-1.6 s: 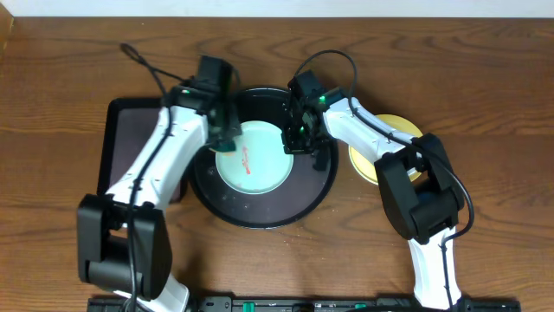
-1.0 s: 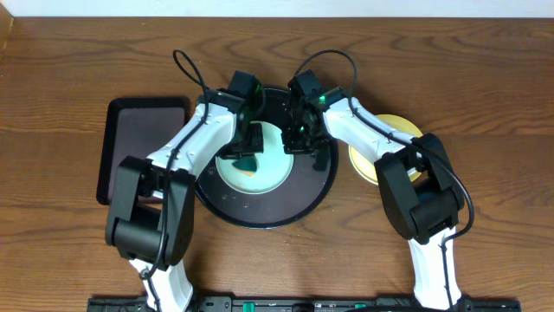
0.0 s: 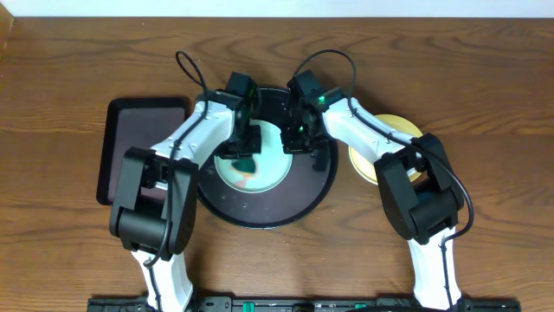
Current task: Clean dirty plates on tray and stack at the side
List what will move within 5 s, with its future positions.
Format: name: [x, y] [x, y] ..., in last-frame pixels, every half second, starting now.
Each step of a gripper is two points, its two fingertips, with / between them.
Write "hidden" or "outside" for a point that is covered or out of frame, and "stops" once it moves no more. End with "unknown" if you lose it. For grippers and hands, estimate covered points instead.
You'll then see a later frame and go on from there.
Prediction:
mint green plate: [253, 156] [252, 156] [252, 155] [253, 155] [265, 133] [252, 107] [251, 116] [252, 133] [328, 97] [384, 122] [389, 145]
green and yellow sponge: [244, 157] [239, 157] [235, 158] [217, 127] [151, 135] stops
robot's left gripper: [246, 155]/[248, 155] [258, 158]/[260, 158] [228, 153]/[230, 153] [198, 120]/[200, 119] [139, 129]/[141, 128] stops
robot's right gripper: [289, 149]/[289, 149] [288, 149]/[288, 149] [289, 150]/[289, 150] [289, 151]/[289, 151] [300, 117]/[300, 117] [283, 99]/[283, 99] [289, 84]/[289, 84] [287, 114]/[287, 114] [372, 84]/[372, 84] [439, 130]/[439, 130] [426, 149]/[434, 153]

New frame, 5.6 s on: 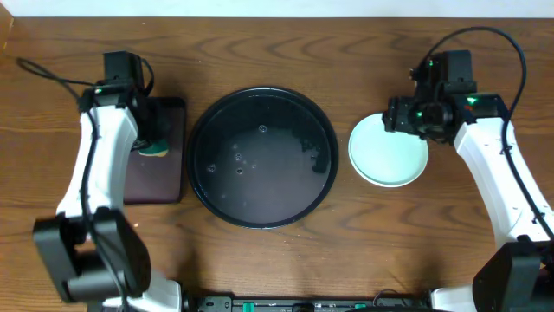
green and yellow sponge: [154, 140] [163, 152] [161, 149] stops
robot's left gripper: [148, 134]/[150, 133] [147, 151]/[174, 141] [106, 96]/[140, 81] [94, 94]/[131, 77] [94, 94]/[131, 77] [94, 94]/[132, 77] [94, 94]/[132, 77] [94, 94]/[132, 77] [94, 94]/[132, 77] [94, 94]/[132, 77] [103, 102]/[139, 86]
robot's right gripper: [384, 116]/[412, 120] [375, 121]/[407, 124] [387, 73]/[434, 77] [464, 8]/[532, 20] [451, 41]/[517, 51] [447, 70]/[510, 79] [433, 140]/[490, 139] [410, 169]/[458, 167] [406, 177]/[453, 176] stops

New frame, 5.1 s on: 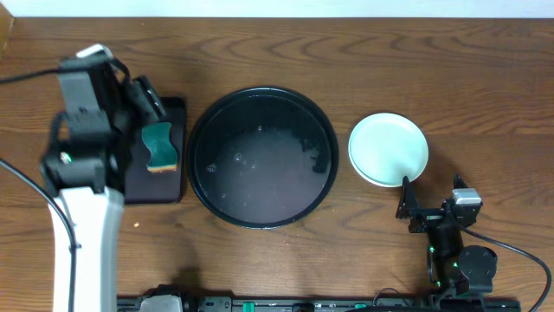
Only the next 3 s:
robot's left gripper: [111, 102]/[148, 87] [136, 147]/[170, 136] [143, 178]/[176, 170] [143, 181]/[179, 175] stops

